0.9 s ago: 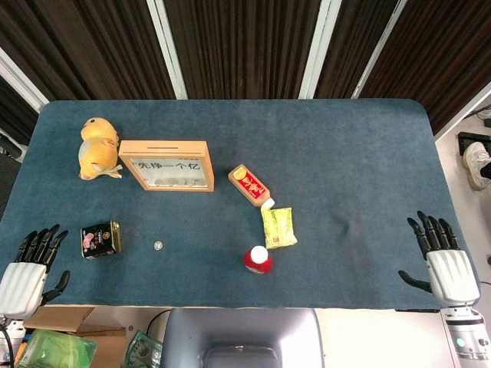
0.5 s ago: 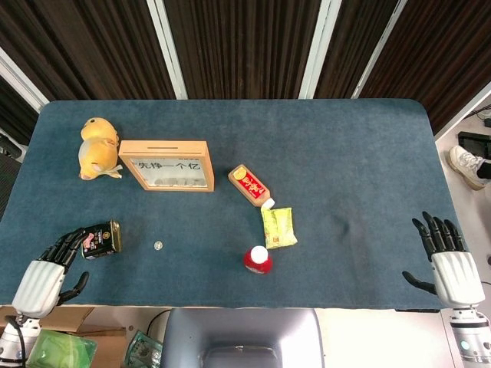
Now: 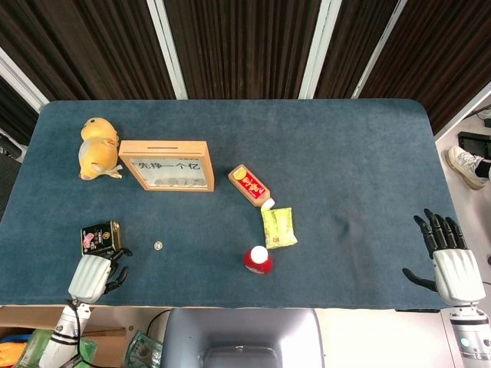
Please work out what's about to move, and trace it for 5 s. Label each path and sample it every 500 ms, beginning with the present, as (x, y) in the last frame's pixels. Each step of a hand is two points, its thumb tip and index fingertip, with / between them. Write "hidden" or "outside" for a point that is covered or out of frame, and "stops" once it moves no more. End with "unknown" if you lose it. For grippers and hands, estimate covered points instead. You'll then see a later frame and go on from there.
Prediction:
small silver coin: (158, 245) (158, 245) (158, 245) (158, 245) (158, 245) (158, 245) (156, 246) (156, 248) (156, 248) (155, 241) (139, 196)
left robot hand: (127, 268)/(131, 254) (143, 261)/(146, 248) (149, 257)/(154, 244) (154, 254)/(158, 244) (156, 253)/(159, 245) (155, 252)/(159, 245) (154, 251)/(158, 245) (154, 249)/(154, 245) (154, 249)/(155, 245) (154, 243)/(153, 239) (138, 198)/(138, 194)

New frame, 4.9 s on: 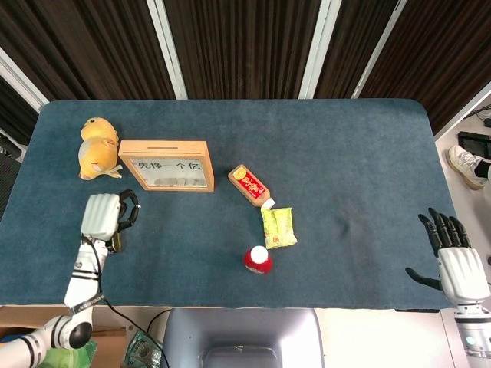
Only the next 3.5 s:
small silver coin: (138, 206) (143, 157) hidden hidden hidden hidden hidden hidden
left robot hand: (137, 208)/(137, 204) (142, 159)/(142, 155) (169, 146)/(169, 143) (167, 144)/(167, 140) (163, 146)/(163, 142) (159, 147)/(160, 142) (158, 147)/(163, 134) (157, 150)/(163, 126)
right robot hand: (407, 269)/(420, 215) (410, 262)/(427, 209) (418, 261)/(439, 206) (423, 261)/(446, 206) (422, 261)/(445, 206) (422, 261)/(444, 205) (421, 261)/(443, 206) (419, 261)/(439, 207)

